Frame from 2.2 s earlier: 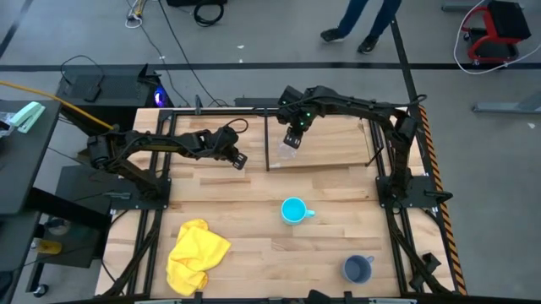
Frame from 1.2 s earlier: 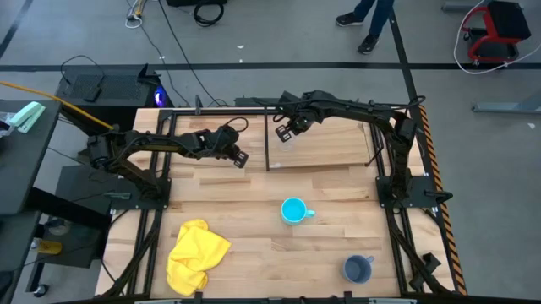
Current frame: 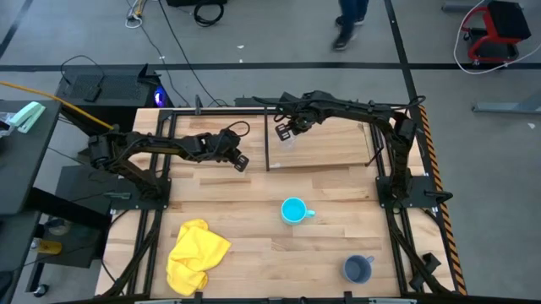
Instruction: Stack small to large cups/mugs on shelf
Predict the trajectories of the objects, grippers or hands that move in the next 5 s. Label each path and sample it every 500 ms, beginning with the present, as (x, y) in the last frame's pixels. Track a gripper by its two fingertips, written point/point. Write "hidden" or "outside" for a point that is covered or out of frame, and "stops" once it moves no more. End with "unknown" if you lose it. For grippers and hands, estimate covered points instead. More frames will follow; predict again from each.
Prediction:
robot's right gripper: (295, 130)/(296, 130) (294, 130)/(296, 129) (299, 126)/(303, 124) (305, 166)/(307, 161) (306, 189)/(306, 184) (298, 202)/(298, 196) (296, 205)/(296, 200) stops

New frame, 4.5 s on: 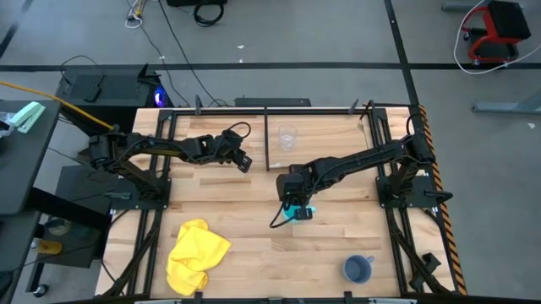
turquoise mug: (295, 211) (296, 211) (296, 211) (296, 211) (298, 209) (310, 202) (317, 200) (319, 205) stops
robot's right gripper: (292, 202)/(292, 197) (294, 203)/(294, 198) (292, 200)/(291, 196) (293, 202)/(293, 198) (293, 198)/(293, 198) (317, 190)/(317, 190) (331, 192)/(331, 192) (331, 198)/(332, 198) (330, 201)/(334, 199) (333, 199)/(336, 195) (331, 191)/(331, 186)

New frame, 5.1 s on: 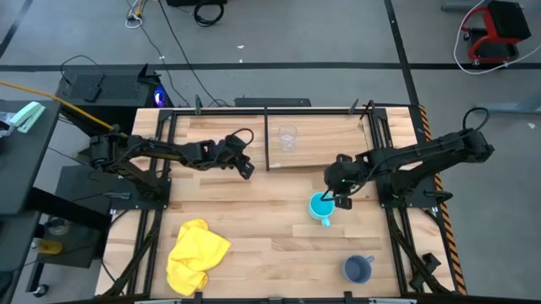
turquoise mug: (321, 207) (321, 207) (321, 208) (320, 201) (320, 175) (322, 140) stops
robot's right gripper: (330, 191)/(330, 186) (324, 196)/(324, 191) (321, 199)/(321, 195) (319, 197)/(319, 196) (326, 150)/(326, 149) (330, 123)/(331, 123) (320, 123)/(320, 122) (323, 127)/(324, 127) stops

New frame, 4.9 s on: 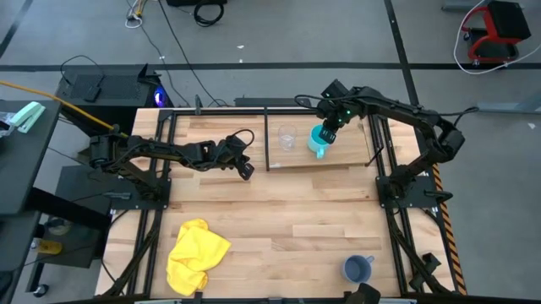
robot's right gripper: (322, 130)/(323, 129) (321, 129)/(322, 128) (320, 129)/(321, 126) (320, 127)/(322, 123) (318, 121)/(320, 117) (339, 137)/(341, 134) (370, 185)/(372, 181) (369, 245)/(369, 240) (364, 253)/(364, 250) (359, 257)/(359, 253) (358, 259)/(358, 254)

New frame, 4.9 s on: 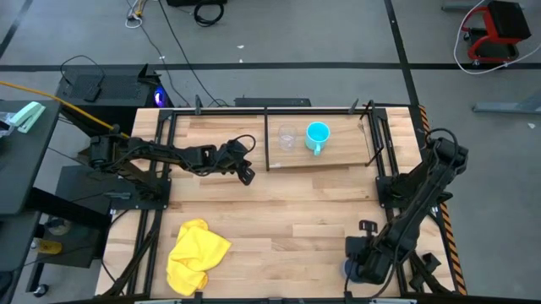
blue-gray mug: (356, 269) (357, 269) (345, 251) (330, 213) (323, 198) (324, 202) (324, 208) stops
robot's right gripper: (359, 258)/(359, 254) (357, 257)/(357, 255) (346, 247)/(346, 246) (337, 203)/(338, 203) (330, 193)/(331, 192) (330, 198)/(333, 196) (334, 207)/(336, 202) (337, 207)/(338, 202) (327, 200)/(325, 195) (322, 201)/(319, 197) (320, 204)/(317, 200)

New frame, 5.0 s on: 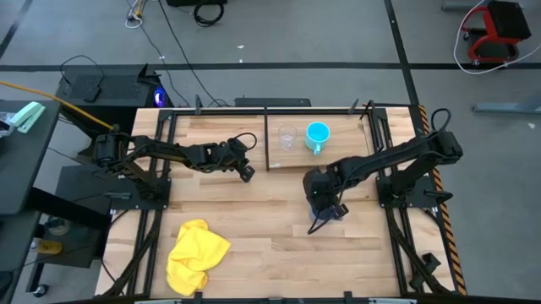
blue-gray mug: (324, 210) (324, 210) (324, 211) (322, 212) (321, 213) (326, 200) (339, 171) (350, 142) (348, 132) stops
robot's right gripper: (320, 204)/(317, 200) (316, 206)/(313, 201) (316, 206)/(313, 202) (315, 207)/(312, 204) (313, 204)/(312, 204) (322, 191)/(322, 191) (340, 154)/(340, 154) (354, 127)/(354, 127) stops

